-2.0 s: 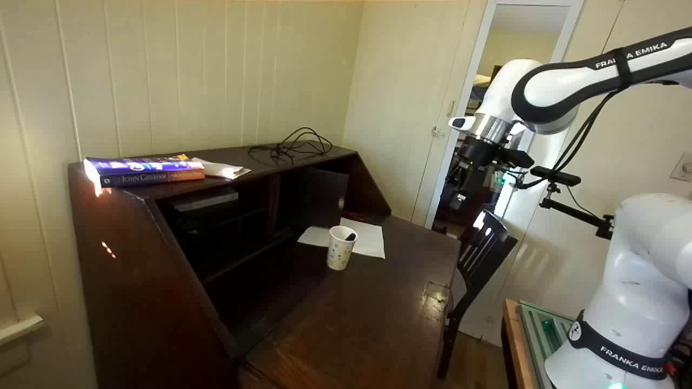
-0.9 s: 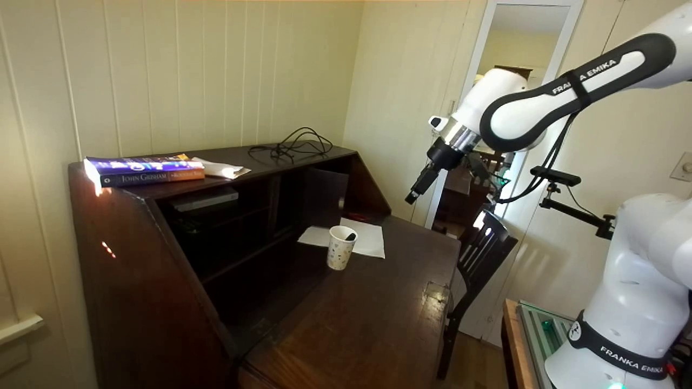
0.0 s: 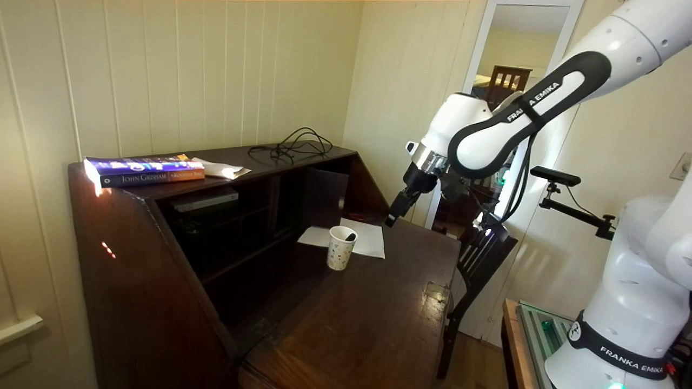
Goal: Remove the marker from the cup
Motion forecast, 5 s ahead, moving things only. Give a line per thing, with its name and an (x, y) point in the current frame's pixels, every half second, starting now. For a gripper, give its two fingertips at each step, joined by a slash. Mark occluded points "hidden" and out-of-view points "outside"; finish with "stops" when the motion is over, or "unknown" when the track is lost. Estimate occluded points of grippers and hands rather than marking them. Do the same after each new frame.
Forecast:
marker with black cap: (343, 249) (343, 249) (343, 249) (343, 249) (343, 249) (342, 248) (342, 246) (343, 241) (345, 236) (349, 227) (345, 194)
gripper: (400, 215)/(389, 224) (377, 220)/(359, 228) (357, 225)/(340, 234) (357, 233)/(342, 241) (354, 236)/(345, 241) (354, 234)/(342, 241) (354, 233)/(345, 237) (351, 233)/(348, 234) (351, 228)/(347, 230) (362, 211)/(359, 212) (359, 179)/(356, 182)

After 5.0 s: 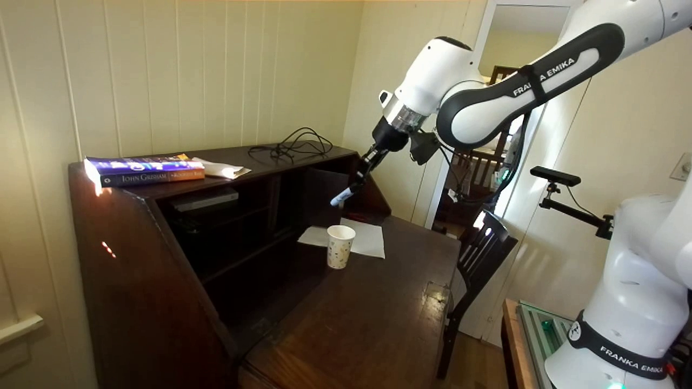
marker with black cap: (345, 194) (317, 150) (310, 137) (295, 123) (227, 130) (204, 112) (189, 120) (187, 139) (195, 149) (202, 163) (202, 163)
gripper: (359, 179)/(356, 182) (335, 137)/(333, 139) (330, 126)/(328, 128) (318, 114)/(315, 116) (252, 118)/(249, 121) (226, 103)/(223, 106) (208, 108)/(205, 110) (208, 127)/(205, 129) (217, 138)/(213, 140) (219, 143)/(212, 147) (250, 123)/(237, 132)

